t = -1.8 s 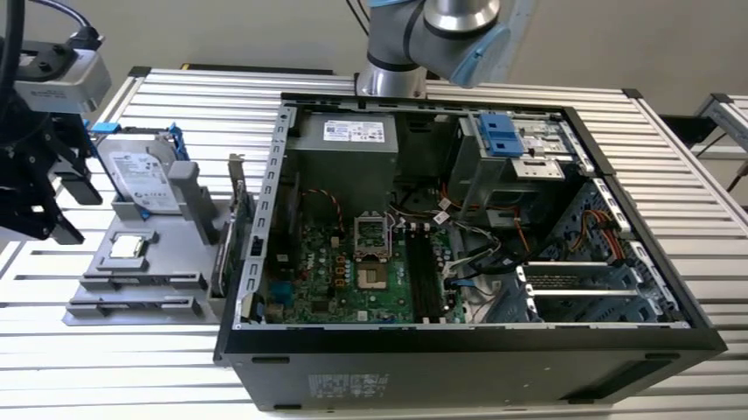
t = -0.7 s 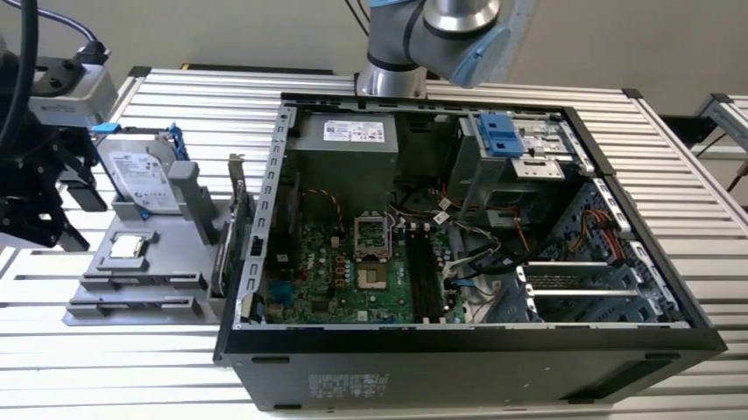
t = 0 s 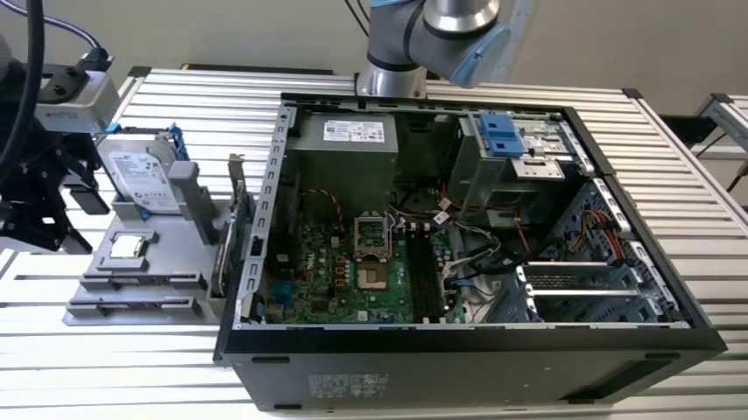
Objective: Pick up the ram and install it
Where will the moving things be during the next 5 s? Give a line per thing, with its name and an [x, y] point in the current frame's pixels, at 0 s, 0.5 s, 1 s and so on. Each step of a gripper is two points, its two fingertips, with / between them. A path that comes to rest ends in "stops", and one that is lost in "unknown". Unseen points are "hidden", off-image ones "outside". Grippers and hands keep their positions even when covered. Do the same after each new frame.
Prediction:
gripper: [68, 264]/[101, 193] [70, 267]/[103, 196] [72, 269]/[104, 199] [74, 272]/[106, 202] [76, 275]/[107, 205] [78, 277]/[109, 207] [80, 279]/[110, 210] [81, 281]/[111, 212] [83, 283]/[113, 213] [85, 284]/[114, 215] [85, 288]/[115, 219]

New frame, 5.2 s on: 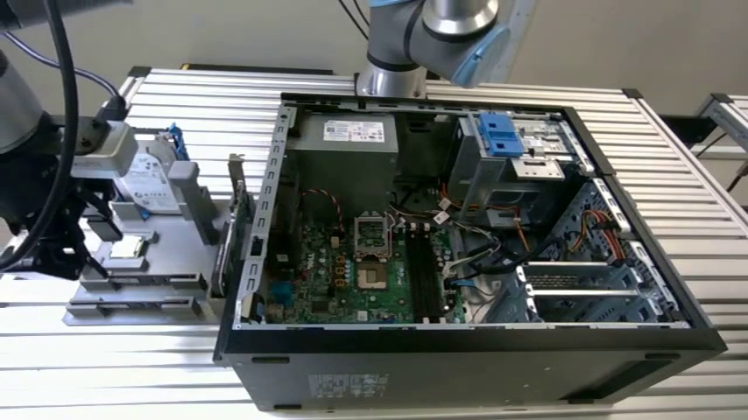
gripper: [86, 290]/[115, 220] [87, 293]/[116, 223] [88, 296]/[116, 226] [88, 299]/[117, 229] [88, 302]/[117, 232] [89, 306]/[117, 236] [90, 310]/[118, 239] [90, 313]/[118, 242] [91, 316]/[119, 245] [92, 320]/[119, 248] [93, 323]/[120, 252]

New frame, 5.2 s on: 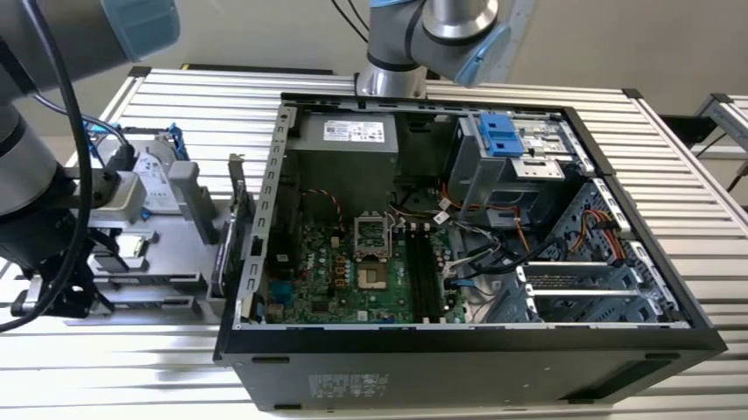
gripper: [94, 325]/[121, 253] [96, 327]/[122, 256] [98, 329]/[124, 258] [100, 331]/[126, 260] [101, 332]/[127, 262] [103, 333]/[128, 263] [103, 334]/[129, 264] [105, 335]/[130, 265] stops

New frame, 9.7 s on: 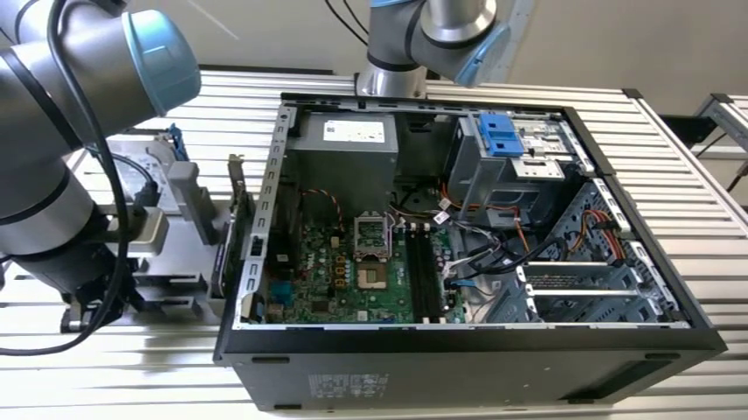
RAM stick: [131, 308] [131, 307] [131, 307] [131, 306] [131, 306] [130, 304] [128, 302] [126, 300] [124, 298] stops
gripper: [119, 340]/[141, 273] [135, 309]/[135, 309] [135, 308]/[135, 308] [135, 308]/[135, 308] [136, 307]/[136, 307] [135, 306]/[135, 306] [133, 305]/[133, 305] [132, 303]/[132, 303] [131, 301]/[131, 301] stops

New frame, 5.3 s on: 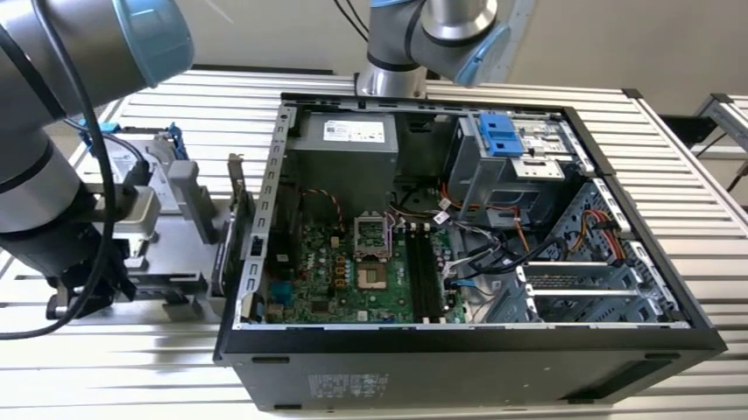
RAM stick: [120, 294] [119, 292] [117, 290] [116, 288] [115, 287] [114, 286] [113, 285] [112, 283] [110, 281] stops
gripper: [127, 297]/[127, 297] [126, 296]/[126, 296] [125, 295]/[125, 295] [123, 293]/[123, 293] [122, 292]/[122, 292] [121, 291]/[121, 291] [120, 290]/[120, 290] [119, 288]/[119, 288] [117, 286]/[117, 286] stops

